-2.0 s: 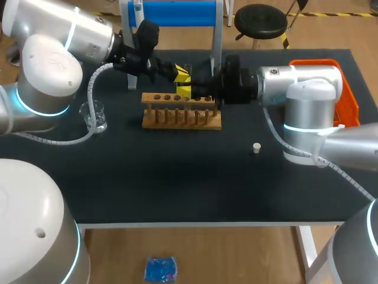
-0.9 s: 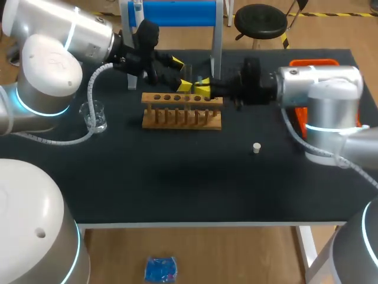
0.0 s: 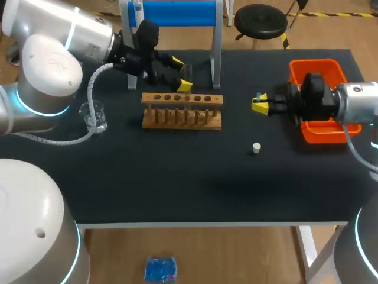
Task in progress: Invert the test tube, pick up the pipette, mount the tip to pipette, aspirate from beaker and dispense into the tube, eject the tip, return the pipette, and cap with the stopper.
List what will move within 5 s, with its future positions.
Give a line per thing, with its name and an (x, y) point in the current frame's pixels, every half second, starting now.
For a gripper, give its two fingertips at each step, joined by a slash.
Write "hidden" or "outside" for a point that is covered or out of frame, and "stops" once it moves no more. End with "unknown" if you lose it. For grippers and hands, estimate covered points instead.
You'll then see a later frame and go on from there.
robot's left gripper: (184, 67)/(191, 85) (184, 67)/(191, 85) (184, 67)/(191, 85) (181, 65)/(189, 83) (124, 42)/(137, 57) (89, 32)/(107, 42) (92, 24)/(116, 32) (101, 22)/(127, 29) (113, 23)/(139, 29) (121, 20)/(147, 26) (127, 18)/(153, 23)

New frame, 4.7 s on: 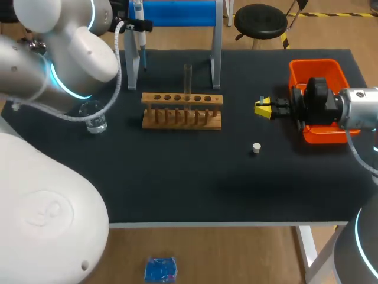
robot's left gripper: (124, 18)/(150, 24) (129, 17)/(155, 21) (131, 15)/(158, 19) (134, 15)/(160, 18) (133, 16)/(159, 18) (132, 14)/(158, 17) (130, 12)/(157, 15) (129, 12)/(156, 15) (128, 11)/(155, 13) (133, 12)/(151, 13) (138, 14)/(146, 14)

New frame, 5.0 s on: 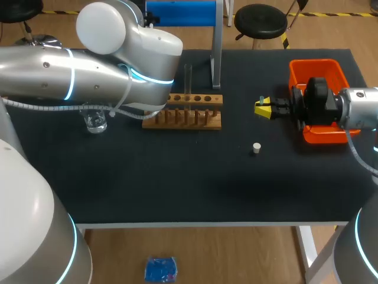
white and blue pipette: hidden hidden hidden hidden hidden hidden hidden (145, 12) (142, 25) (123, 21) (143, 17)
robot's left gripper: (138, 14)/(146, 14) (137, 14)/(149, 15) (139, 15)/(147, 15) (139, 13)/(146, 14) outside/(144, 0) outside outside outside (146, 7)/(148, 11) (129, 2)/(130, 6) outside/(152, 0)

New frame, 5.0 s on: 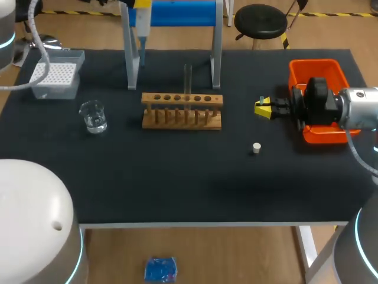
white and blue pipette: (143, 17) (169, 23) (183, 28) (189, 31) (193, 35) stops
translucent blue pipette tip: (260, 106) (260, 106) (260, 106) (260, 106) (260, 106) (260, 106) (256, 106) (233, 103) (210, 99) (202, 95) (199, 95)
robot's left gripper: outside/(152, 0) (175, 4)/(175, 11) (198, 5)/(197, 12) (201, 9)/(201, 14) (199, 13)/(199, 19) stops
robot's right gripper: (253, 108)/(253, 107) (253, 108)/(253, 107) (253, 108)/(253, 107) (253, 108)/(253, 107) (253, 108)/(253, 107) (253, 108)/(253, 107) (253, 109)/(253, 107) (227, 106)/(226, 104) (204, 100)/(204, 98) (195, 96)/(195, 94) (191, 96)/(191, 94)

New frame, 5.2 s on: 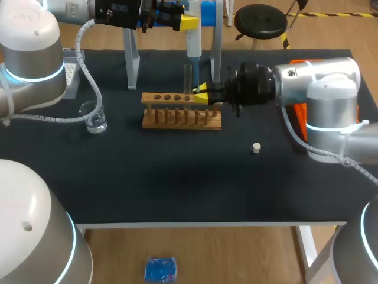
robot's right gripper: (190, 97)/(190, 95) (189, 96)/(189, 94) (190, 95)/(190, 94) (188, 96)/(188, 94) (188, 95)/(188, 94) (188, 94)/(188, 92) (188, 92)/(188, 91) (188, 89)/(188, 87) (193, 91)/(192, 72) (213, 104)/(212, 77) (216, 107)/(215, 80)

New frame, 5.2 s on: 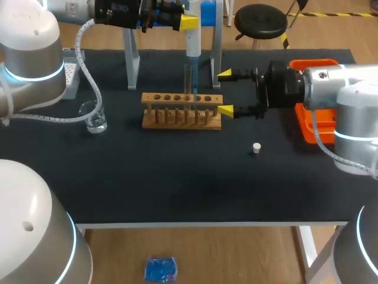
white and blue pipette: (193, 35) (151, 23) (98, 28) (76, 41) stops
translucent blue pipette tip: (196, 95) (155, 82) (110, 83) (94, 94) stops
robot's left gripper: (199, 14)/(199, 20) outside/(159, 5) (94, 4)/(94, 11) (74, 23)/(75, 29) stops
robot's right gripper: (216, 107)/(215, 80) (216, 107)/(215, 80) (216, 107)/(215, 80) (216, 107)/(215, 80) (216, 107)/(215, 80) (216, 107)/(215, 80) (193, 120)/(195, 92) (159, 133)/(163, 108) (133, 139)/(139, 114) (122, 143)/(130, 119) (121, 142)/(129, 118)

